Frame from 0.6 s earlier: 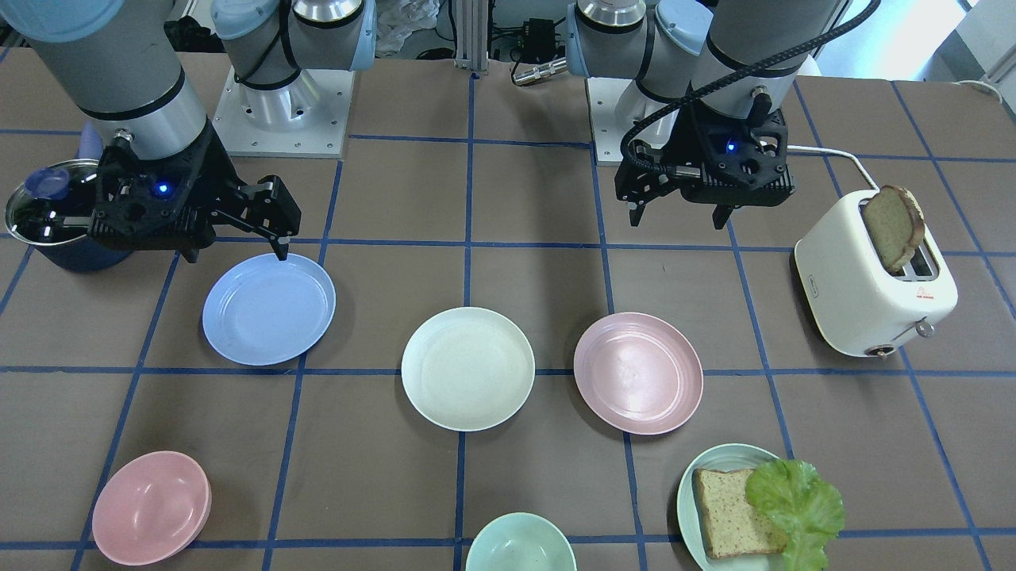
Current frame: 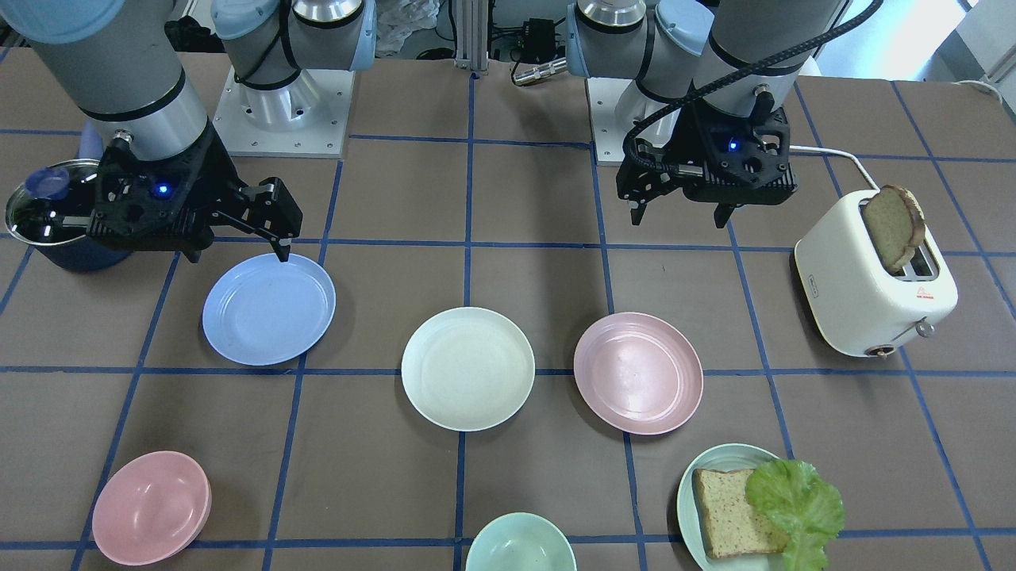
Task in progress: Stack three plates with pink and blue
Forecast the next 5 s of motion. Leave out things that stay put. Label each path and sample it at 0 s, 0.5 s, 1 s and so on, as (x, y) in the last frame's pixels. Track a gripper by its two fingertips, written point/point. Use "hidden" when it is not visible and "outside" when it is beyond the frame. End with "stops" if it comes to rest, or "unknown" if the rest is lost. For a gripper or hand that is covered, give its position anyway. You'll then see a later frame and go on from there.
blue plate: (268, 308) (268, 308) (268, 308) (268, 308) (268, 308) (268, 308) (268, 308) (266, 313) (265, 318) (251, 321) (220, 324)
pink plate: (638, 373) (638, 373) (638, 373) (638, 373) (638, 373) (638, 373) (638, 373) (637, 373) (636, 373) (611, 366) (549, 348)
robot's left gripper: (713, 223)/(638, 220) (714, 222)/(638, 220) (715, 222)/(639, 220) (716, 223)/(640, 220) (711, 228)/(636, 225) (670, 273)/(605, 272) (629, 329)/(571, 328) (604, 358)/(550, 354) (580, 366)/(567, 365) (569, 362)/(566, 362) (497, 345)/(494, 345)
robot's right gripper: (284, 256)/(203, 257) (285, 258)/(206, 259) (277, 267)/(203, 267) (234, 275)/(161, 273) (206, 296)/(144, 294) (227, 299)/(172, 296) (237, 302)/(183, 299) (234, 307)/(204, 305) (219, 308)/(215, 307) (194, 312)/(190, 312) (151, 312)/(149, 311)

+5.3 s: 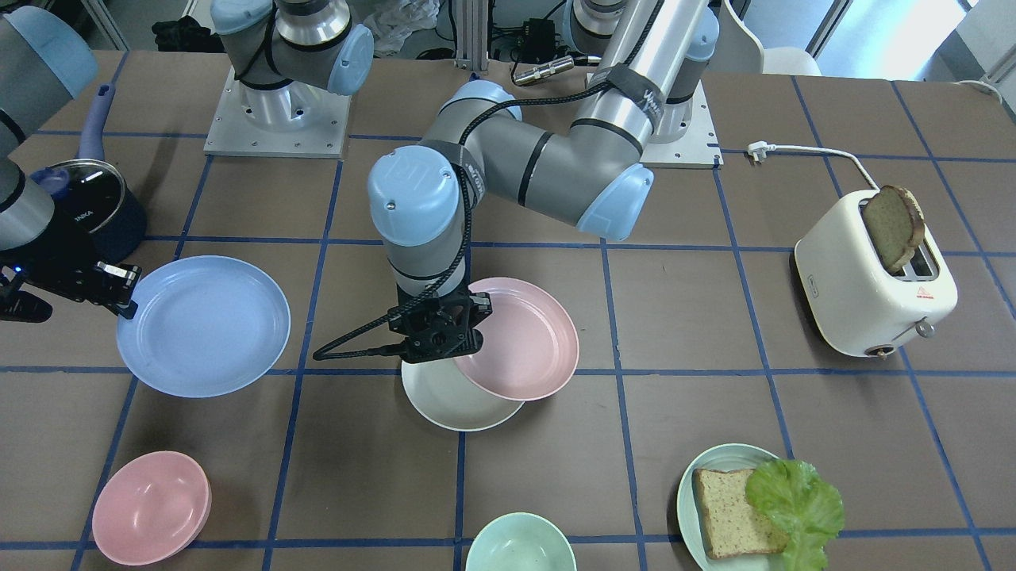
blue plate: (203, 325) (210, 321) (231, 323) (253, 325) (291, 331) (354, 343) (417, 355) (460, 364) stops
pink plate: (514, 338) (483, 346) (475, 355) (470, 363) (467, 368) (467, 368) (467, 368) (467, 368) hidden hidden hidden
robot's left gripper: (451, 341)/(448, 342) (417, 348)/(414, 349) (408, 359)/(405, 359) (440, 351)/(399, 357) (559, 306)/(488, 305) (644, 248)/(567, 241) (667, 239)/(591, 233) (681, 243)/(606, 237) (684, 242)/(609, 237) (694, 243)/(617, 238) (694, 243)/(618, 238)
robot's right gripper: (134, 312)/(130, 312) (139, 307)/(136, 307) (140, 308)/(138, 307) (158, 307)/(155, 306) (233, 307)/(231, 307) (340, 322)/(337, 321) (388, 339)/(385, 338) (407, 337)/(394, 335) (359, 360)/(302, 351) (247, 296)/(167, 295) (270, 202)/(186, 206)

